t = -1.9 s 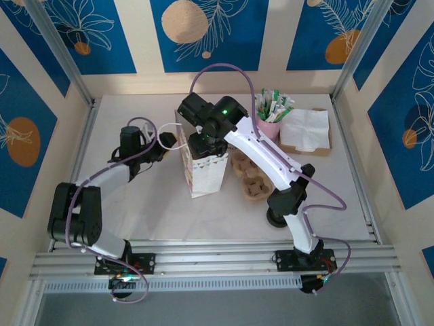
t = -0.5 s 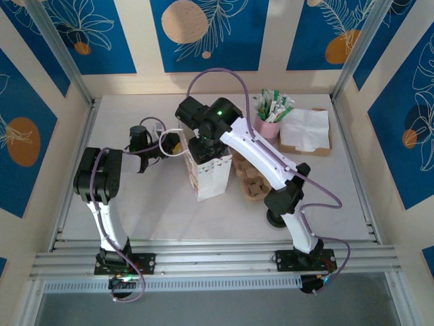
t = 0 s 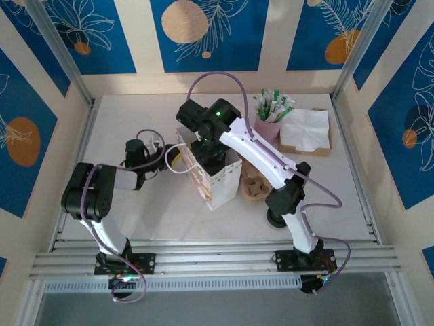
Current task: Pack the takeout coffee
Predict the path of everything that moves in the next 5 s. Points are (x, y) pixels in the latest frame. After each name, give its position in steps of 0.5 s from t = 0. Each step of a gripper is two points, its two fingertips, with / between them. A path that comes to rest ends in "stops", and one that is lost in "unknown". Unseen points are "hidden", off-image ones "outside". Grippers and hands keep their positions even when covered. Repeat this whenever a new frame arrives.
robot's left gripper: (182, 154)/(183, 150) (164, 145)/(170, 141) (147, 141)/(159, 136) (145, 149)/(158, 144) stops
robot's right gripper: (204, 158)/(219, 148) (211, 163)/(226, 153) (210, 168)/(225, 159) (209, 172)/(224, 164) (209, 173)/(224, 165) (210, 175)/(225, 167) (210, 178)/(225, 170) (211, 180)/(226, 172) stops

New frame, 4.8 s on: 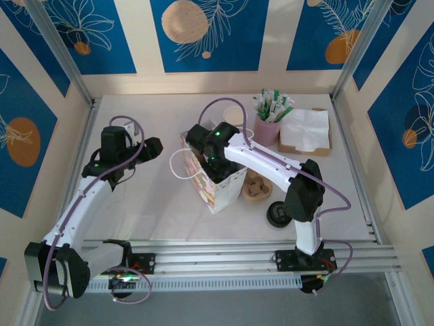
robot's right gripper: (211, 181)/(226, 174) (211, 183)/(225, 176) (211, 179)/(226, 172) (211, 181)/(226, 173) (211, 177)/(226, 170) (209, 174)/(224, 166) (209, 174)/(224, 166) (208, 166)/(223, 159) (206, 164)/(220, 157) (206, 163)/(220, 156) (204, 157)/(219, 150)

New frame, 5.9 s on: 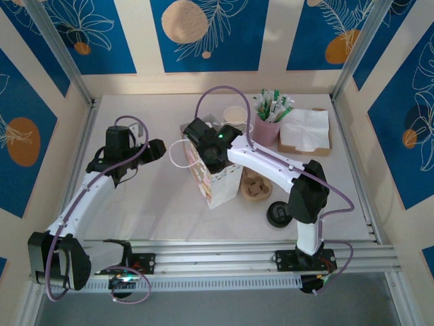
white patterned paper bag: (212, 161) (214, 161) (216, 162) (217, 162) (218, 164) (219, 166) (221, 168) (223, 169) (225, 170) stops
coffee cup with black lid: hidden hidden hidden hidden (216, 165) (217, 166) (218, 167) (220, 168) (222, 170) stops
robot's left gripper: (150, 152)/(164, 146) (150, 152)/(164, 147) (150, 152)/(164, 147) (150, 153)/(164, 148) (151, 154)/(165, 149) (153, 157)/(167, 152) stops
robot's right gripper: (204, 157)/(219, 150) (206, 154)/(221, 148) (206, 156)/(220, 150) (206, 155)/(221, 150) (206, 156)/(221, 151) (205, 157)/(220, 152) (206, 160)/(221, 156) (207, 160)/(222, 156) (211, 162)/(226, 157) stops

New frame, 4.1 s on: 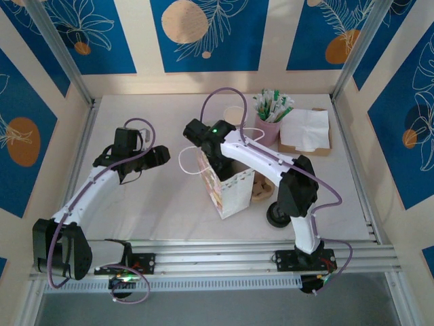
white patterned paper bag: (226, 170) (226, 171) (226, 172) (225, 171) (219, 168) stops
coffee cup with black lid: (222, 170) (223, 170) (223, 171) (222, 170) (218, 164) (217, 162) stops
robot's right gripper: (212, 162)/(227, 157) (212, 163)/(227, 158) (212, 164)/(227, 159) (212, 163)/(227, 157) (206, 162)/(229, 155) (202, 153)/(228, 146) (204, 147)/(227, 141) (206, 147)/(224, 141) (206, 146)/(225, 140) (208, 140)/(227, 134) (227, 132)/(247, 127)

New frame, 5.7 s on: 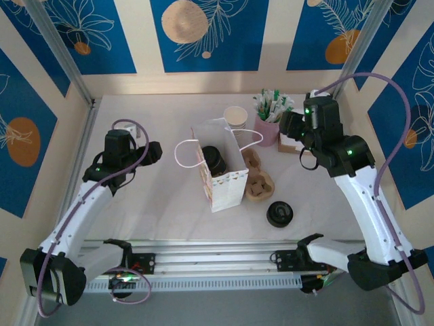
white wrapped straw: (271, 112) (271, 112) (270, 112) (270, 113) (269, 113) (266, 112) (261, 109) (247, 127) (234, 153) hidden hidden
robot's right gripper: (288, 118)/(307, 122) (283, 113)/(301, 116) (270, 98)/(282, 98) (271, 101)/(278, 101) (274, 101)/(274, 101) (280, 86)/(281, 86) (287, 92)/(287, 92) (272, 123)/(273, 122) (243, 144)/(244, 143) (229, 153)/(229, 153) (222, 151)/(223, 150)

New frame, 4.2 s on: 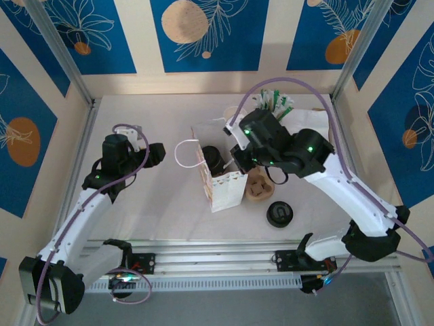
robot's right gripper: (235, 151)/(236, 150) (223, 154)/(224, 153) (220, 151)/(224, 148) (221, 145)/(226, 141) (257, 127)/(267, 123) (319, 122)/(332, 129) (309, 132)/(317, 141) (296, 137)/(303, 145) (299, 138)/(307, 145) (299, 140)/(307, 148) (293, 141)/(300, 149)

